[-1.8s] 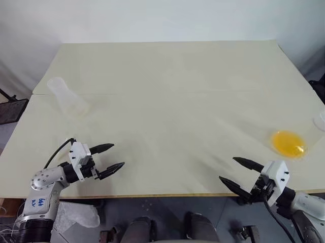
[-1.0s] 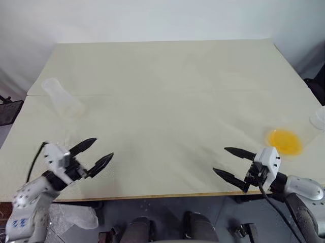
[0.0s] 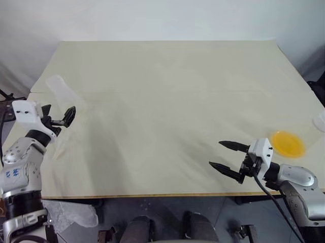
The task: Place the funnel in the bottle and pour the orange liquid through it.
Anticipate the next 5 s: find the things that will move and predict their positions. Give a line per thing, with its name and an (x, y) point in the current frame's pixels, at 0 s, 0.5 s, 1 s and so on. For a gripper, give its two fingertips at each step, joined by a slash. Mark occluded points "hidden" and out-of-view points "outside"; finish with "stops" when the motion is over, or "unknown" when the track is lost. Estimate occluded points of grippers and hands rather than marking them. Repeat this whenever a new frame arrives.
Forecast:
translucent plastic conical flask: (67, 98) (67, 97) (68, 96) (85, 94) (114, 90) (147, 94) (181, 122) (199, 137) (206, 142) stops
clear bottle with orange liquid: (302, 135) (302, 135) (303, 135) (303, 135) (303, 135) (303, 135) (305, 137) (308, 138) stops
left gripper: (51, 105)/(75, 106) (51, 97)/(76, 98) (52, 89)/(77, 89) (71, 81)/(93, 83) (104, 74)/(121, 79) (144, 75)/(153, 85) (187, 107)/(189, 122) (211, 122)/(209, 139) (221, 123)/(219, 145) (218, 119)/(215, 144) (209, 114)/(203, 138)
right gripper: (218, 142)/(209, 162) (220, 142)/(209, 161) (221, 141)/(209, 161) (223, 137)/(211, 157) (226, 132)/(214, 152) (229, 129)/(217, 151) (237, 139)/(226, 165) (248, 146)/(234, 171) (255, 147)/(238, 170) (259, 146)/(240, 169) (262, 144)/(242, 167)

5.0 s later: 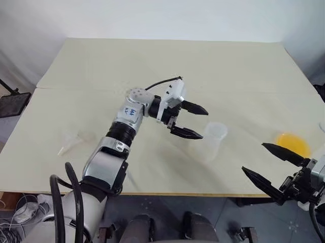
clear plastic funnel: (69, 141) (66, 141) (66, 142) (65, 142) (63, 143) (62, 143) (59, 143) (53, 143) (47, 144) (43, 156) (40, 168)
clear bottle with orange liquid: (308, 138) (305, 136) (304, 136) (303, 136) (301, 135) (302, 135) (302, 135) (302, 135) (302, 135) (301, 135) (299, 134)
left gripper: (209, 114)/(203, 138) (167, 88)/(171, 109) (118, 108)/(130, 124) (67, 139)/(86, 150) (55, 131)/(75, 144) (61, 142)/(79, 154) (61, 153)/(79, 163) (57, 149)/(75, 158) (54, 145)/(73, 155) (39, 153)/(59, 160) (23, 161)/(44, 166)
right gripper: (262, 144)/(242, 167) (260, 137)/(242, 162) (250, 137)/(236, 163) (238, 139)/(227, 165) (233, 141)/(224, 166) (229, 142)/(220, 166) (228, 141)/(218, 165) (228, 139)/(218, 162) (227, 137)/(217, 160) (226, 138)/(216, 161) (224, 138)/(214, 162)

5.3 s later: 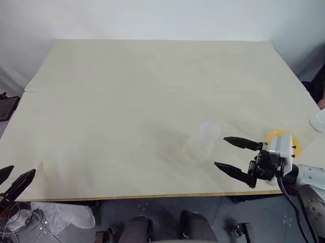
clear plastic funnel: (38, 176) (46, 174) (42, 175) (43, 173) (44, 171) (60, 166) (75, 166) (89, 166) (90, 168) (91, 168) (93, 167)
left gripper: (14, 166)/(36, 169) (12, 175)/(35, 177) (18, 180)/(41, 182) (27, 179)/(42, 181) (38, 176)/(45, 177) (63, 161)/(66, 162) (115, 129)/(116, 131) (166, 97)/(166, 99) (174, 91)/(174, 95) (147, 92)/(150, 99) (75, 115)/(91, 130)
right gripper: (223, 138)/(214, 162) (223, 139)/(215, 163) (223, 139)/(215, 164) (223, 140)/(215, 164) (223, 140)/(214, 164) (226, 139)/(217, 163) (235, 137)/(223, 160) (245, 136)/(229, 157) (249, 139)/(230, 161) (247, 140)/(229, 161) (237, 136)/(226, 159)

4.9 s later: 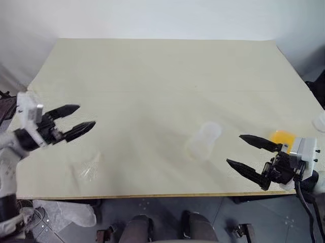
clear plastic funnel: (92, 167) (97, 166) (90, 166) (83, 162) (94, 147) (106, 132) (141, 116) (170, 114) (183, 116) (184, 116) (192, 119)
left gripper: (80, 106)/(96, 122) (52, 150)/(72, 162) (55, 162)/(76, 174) (70, 151)/(87, 162) (88, 137)/(98, 145) (105, 123)/(109, 127) (142, 111)/(144, 115) (170, 109)/(171, 113) (182, 112)/(182, 117) (186, 114)/(186, 118) (196, 117)/(196, 121)
right gripper: (239, 136)/(226, 159) (230, 136)/(223, 158) (228, 139)/(222, 161) (230, 142)/(223, 165) (233, 141)/(224, 164) (236, 141)/(226, 162) (242, 142)/(228, 164) (245, 143)/(227, 164) (246, 142)/(225, 161) (243, 143)/(223, 162) (243, 146)/(222, 165)

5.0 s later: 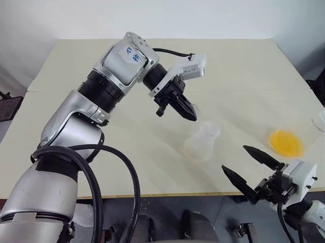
clear plastic funnel: (192, 119) (197, 119) (199, 117) (203, 119) (206, 121) (207, 122) (215, 126) stops
left gripper: (196, 117)/(196, 121) (201, 117)/(200, 121) (202, 114)/(201, 118) (207, 116)/(206, 120) (212, 118)/(209, 123) (213, 119)/(210, 125) (224, 112)/(210, 134) (233, 91)/(223, 115) (199, 88)/(194, 112) (175, 112)/(175, 138) (173, 126)/(175, 150)
right gripper: (243, 146)/(222, 165) (242, 147)/(221, 165) (243, 147)/(221, 166) (242, 148)/(220, 166) (242, 149)/(220, 167) (241, 151)/(219, 169) (243, 153)/(220, 171) (248, 148)/(225, 167) (263, 142)/(239, 162) (292, 148)/(266, 161) (317, 172)/(283, 174)

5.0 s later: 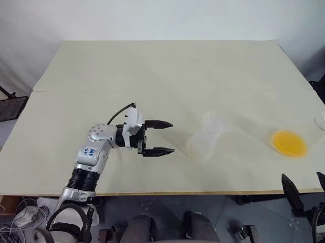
clear bottle with orange liquid: (303, 134) (300, 131) (300, 131) (301, 128) (303, 130) (304, 130) (311, 129) (300, 121) (286, 112) (273, 102) (269, 98)
left gripper: (173, 126)/(175, 150) (174, 123)/(179, 147) (172, 124)/(179, 148) (172, 125)/(178, 148) (171, 124)/(178, 148) (172, 123)/(179, 146) (172, 120)/(179, 145) (172, 121)/(178, 146) (172, 122)/(176, 146) (173, 123)/(174, 147) (173, 126)/(175, 150)
right gripper: (317, 172)/(283, 174) (324, 147)/(296, 147) (324, 127)/(300, 126) (324, 114)/(304, 113) (324, 116)/(306, 115) (324, 115)/(309, 115) (324, 113)/(317, 113) (307, 104)/(295, 110) (285, 92)/(267, 105) (262, 82)/(242, 102) (247, 85)/(241, 107)

